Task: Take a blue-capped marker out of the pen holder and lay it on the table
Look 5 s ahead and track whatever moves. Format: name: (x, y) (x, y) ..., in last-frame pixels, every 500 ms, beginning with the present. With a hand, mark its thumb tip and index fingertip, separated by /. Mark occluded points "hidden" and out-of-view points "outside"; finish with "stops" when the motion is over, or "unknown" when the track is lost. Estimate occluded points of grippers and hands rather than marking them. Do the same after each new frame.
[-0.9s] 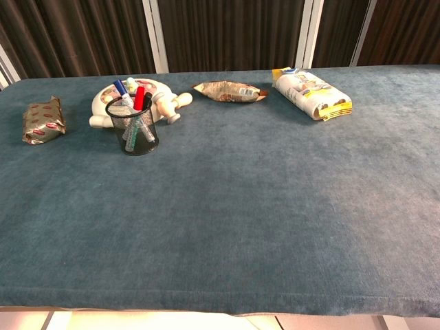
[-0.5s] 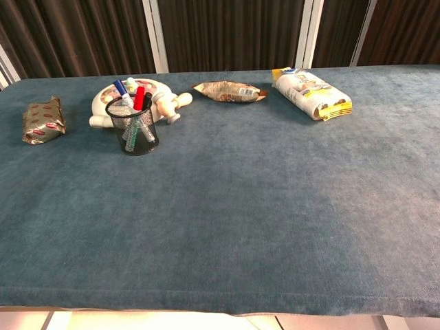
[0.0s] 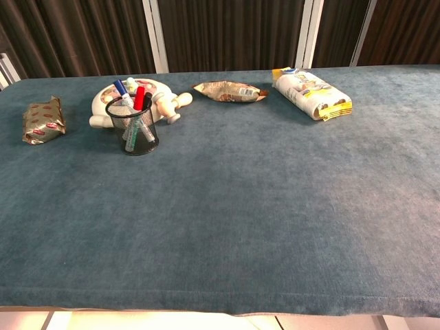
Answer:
blue-capped white marker: (134, 111) (134, 111) (134, 111) (134, 111) (133, 107) (119, 90) (107, 42) (178, 67) (227, 113) (257, 137) (268, 131)
white and black five-fingered robot hand: outside (93, 87)/(116, 52) (117, 91)/(131, 69) (125, 92)/(130, 80) (126, 89)/(127, 82) (120, 76)/(121, 71) (103, 24)/(104, 19) (180, 57)/(181, 51) (205, 92)/(216, 54) (142, 95)/(156, 33) (41, 72)/(48, 12)

